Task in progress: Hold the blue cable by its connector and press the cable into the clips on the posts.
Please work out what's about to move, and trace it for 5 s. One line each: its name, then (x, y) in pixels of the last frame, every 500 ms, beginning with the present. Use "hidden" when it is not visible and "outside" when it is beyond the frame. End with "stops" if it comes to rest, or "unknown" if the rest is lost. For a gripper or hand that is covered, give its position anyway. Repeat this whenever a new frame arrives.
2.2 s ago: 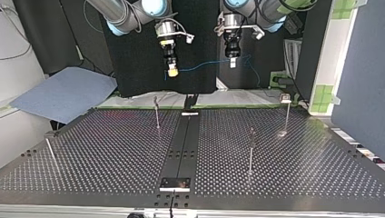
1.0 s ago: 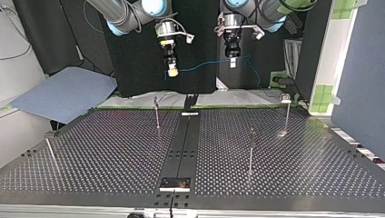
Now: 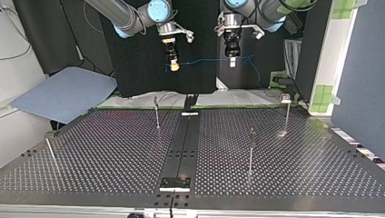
blue cable: (229, 63) (229, 62) (231, 63) (233, 67) (234, 76) (235, 84) (239, 94) (240, 96) (241, 94) (242, 98) (241, 106)
robot's left gripper: (233, 66) (238, 63) (238, 62) (242, 67) (247, 86) (258, 94) (273, 113) (278, 113) (268, 109) (274, 121) (272, 121)
robot's right gripper: (175, 65) (175, 65) (175, 68) (181, 75) (183, 88) (182, 90) (183, 94) (186, 104) (192, 109) (195, 113) (191, 118)

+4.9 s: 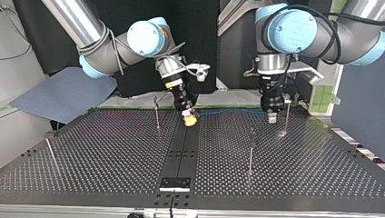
blue cable: (242, 105) (239, 108) (239, 112) (240, 115) (241, 117) (241, 120) (242, 122) (243, 123) (243, 126) stops
robot's left gripper: (273, 121) (268, 121) (267, 128) (268, 131) (269, 136) (272, 142) (268, 141) (271, 154) (272, 156) (275, 155) (283, 148)
robot's right gripper: (191, 117) (187, 120) (182, 124) (182, 128) (183, 130) (179, 132) (180, 136) (189, 142) (181, 153) (179, 154) (181, 152)

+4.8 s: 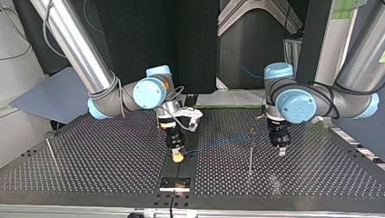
robot's left gripper: (281, 151) (281, 140) (271, 122) (261, 121) (258, 123) (253, 124) (242, 126) (242, 128) (238, 138) (236, 142) (239, 149)
robot's right gripper: (180, 153) (184, 151) (188, 149) (193, 147) (194, 146) (191, 147) (186, 148) stops

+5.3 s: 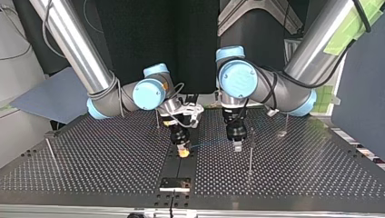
blue cable: (242, 128) (241, 127) (238, 125) (235, 123) (232, 119) (229, 115) (227, 112) (227, 110) (227, 108) stops
robot's left gripper: (238, 148) (235, 147) (226, 144) (214, 136) (202, 128) (192, 115) (177, 101) (175, 99) (174, 96) (175, 91) (174, 89)
robot's right gripper: (186, 148) (185, 147) (172, 144) (165, 136) (159, 123) (151, 116) (144, 109) (141, 98) (143, 78) (137, 76) (135, 81)

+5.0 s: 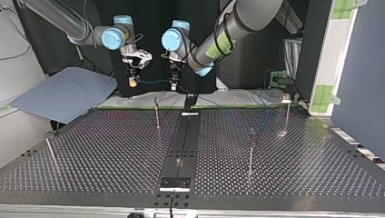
blue cable: (226, 106) (226, 107) (225, 108) (225, 108) (224, 109) (224, 110) (224, 112) (224, 113) (223, 116) stops
robot's left gripper: (174, 89) (165, 93) (167, 91) (166, 92) (163, 96) (162, 102) (164, 105) (169, 109) (164, 116) (168, 118) (172, 118)
robot's right gripper: (135, 81) (138, 85) (137, 90) (135, 94) (132, 98) (129, 101) (131, 100) (130, 103) (129, 107) (131, 109) (131, 111)

